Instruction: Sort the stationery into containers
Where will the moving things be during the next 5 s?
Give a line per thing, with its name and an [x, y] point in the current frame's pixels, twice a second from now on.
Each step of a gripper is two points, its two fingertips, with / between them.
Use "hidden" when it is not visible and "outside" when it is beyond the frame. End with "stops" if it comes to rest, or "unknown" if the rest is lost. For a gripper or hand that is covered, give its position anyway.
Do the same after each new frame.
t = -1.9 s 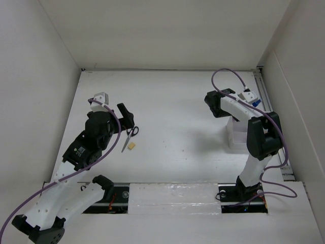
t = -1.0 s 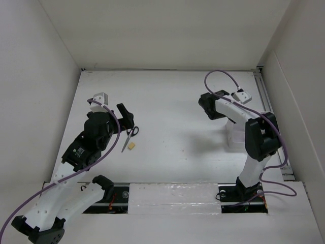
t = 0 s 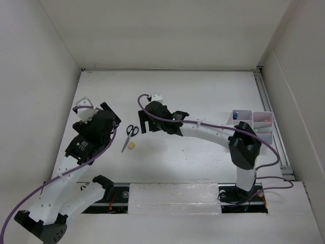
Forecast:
robot's left gripper: [93, 127]/[111, 114] [89, 127]/[106, 113] [91, 126]/[108, 112] [100, 122]/[118, 112] [118, 129]/[135, 120] [127, 137]/[143, 130] [129, 142]/[143, 137] [130, 146]/[144, 140] [131, 146]/[143, 140] [133, 147]/[140, 144] [139, 145]/[146, 143]
robot's right gripper: [142, 127]/[158, 123] [136, 124]/[144, 123] [137, 122]/[144, 122] [139, 121]/[147, 121] [169, 96]/[179, 99] [171, 101]/[182, 102] [177, 101]/[189, 102] [181, 100]/[193, 102] [181, 101]/[193, 102] [183, 101]/[194, 102] [185, 101]/[196, 102]

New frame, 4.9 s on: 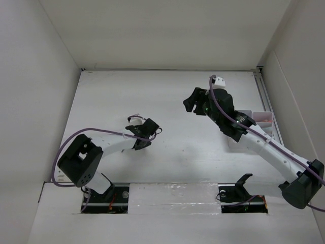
robot's left gripper: [140, 145]/[144, 144] [137, 144]/[151, 138] [116, 136]/[132, 126] [126, 140]/[142, 133] [133, 140]/[148, 135] [135, 144]/[148, 140] [134, 144]/[143, 140] [135, 145]/[142, 142] [135, 145]/[140, 143] [137, 144]/[139, 143] [152, 127]/[154, 126]

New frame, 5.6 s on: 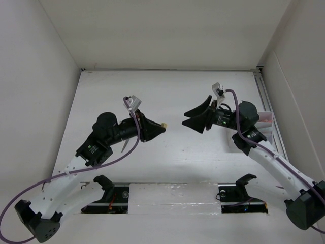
robot's left gripper: [163, 126]/[165, 128] [163, 127]/[164, 129] [159, 123]/[161, 124] [159, 123]/[161, 124] [159, 121]/[161, 123] [161, 124]/[163, 125] [158, 122]/[160, 123] [156, 121]/[159, 122] [154, 120]/[157, 121] [151, 120]/[153, 121] [150, 120]/[153, 121]
robot's right gripper: [182, 122]/[184, 114] [173, 115]/[176, 113] [168, 114]/[175, 114] [162, 119]/[169, 119] [162, 117]/[170, 116] [162, 110]/[170, 110] [156, 115]/[164, 115] [155, 117]/[161, 117] [154, 118]/[158, 118] [151, 118]/[155, 118] [149, 117]/[152, 117]

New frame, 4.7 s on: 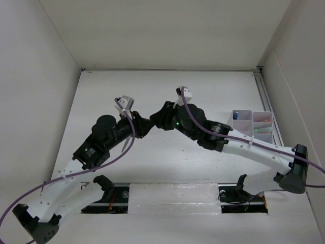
yellow eraser: hidden hidden hidden hidden [145, 121] [185, 118] hidden hidden hidden hidden hidden
robot's left gripper: [152, 120]/[154, 121] [149, 120]/[152, 120] [147, 120]/[149, 121] [145, 121]/[148, 122] [142, 122]/[152, 125] [138, 119]/[155, 122] [123, 123]/[143, 120] [122, 123]/[142, 120] [123, 123]/[142, 121] stops
robot's right gripper: [150, 117]/[154, 117] [148, 117]/[152, 117] [145, 117]/[148, 117] [144, 118]/[145, 118] [143, 117]/[144, 117] [175, 112]/[177, 112] [235, 112]/[236, 113] [248, 119]/[249, 120] [251, 123]/[252, 124] stops

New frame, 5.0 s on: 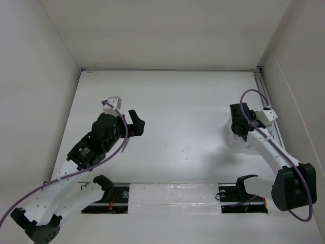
black-handled scissors: [129, 137] [129, 137] [129, 137] [129, 137] [129, 137] [129, 137] [129, 137] [129, 137] [129, 137] [132, 137] [141, 131]
robot's left gripper: [125, 123]/[144, 122] [126, 122]/[145, 122] [126, 123]/[145, 122] [120, 125]/[138, 118] [119, 133]/[132, 123] [116, 134]/[127, 126] [117, 135]/[127, 127] [119, 134]/[126, 129] [120, 132]/[127, 129] [124, 129]/[124, 128] [137, 125]/[138, 125]
robot's right gripper: [249, 123]/[250, 125] [246, 120]/[250, 126] [240, 104]/[248, 116] [214, 106]/[224, 116] [201, 112]/[211, 118] [201, 113]/[211, 119] [200, 114]/[210, 120] [201, 114]/[211, 120] [202, 116]/[212, 122] [206, 115]/[215, 120] [183, 125]/[192, 126]

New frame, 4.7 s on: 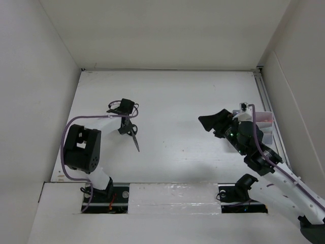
black-handled scissors: [134, 137] [146, 127] [150, 124] [150, 124] [151, 124] [170, 117] [226, 104] hidden hidden hidden hidden
robot's left gripper: [126, 131]/[127, 131] [141, 119]/[142, 119] [145, 113]/[145, 113] [146, 113]/[147, 113] [146, 113]/[147, 113] [134, 112]/[152, 110] [120, 119]/[139, 115] [118, 121]/[137, 117] stops
robot's right gripper: [199, 117]/[209, 122] [175, 129]/[182, 128] [155, 138]/[161, 136] [147, 122]/[154, 121] [147, 118]/[148, 118] [153, 117]/[154, 117] [227, 98]/[228, 99] [260, 122]/[261, 124] [267, 125]/[267, 126] [263, 126]/[264, 128] [259, 127]/[260, 128]

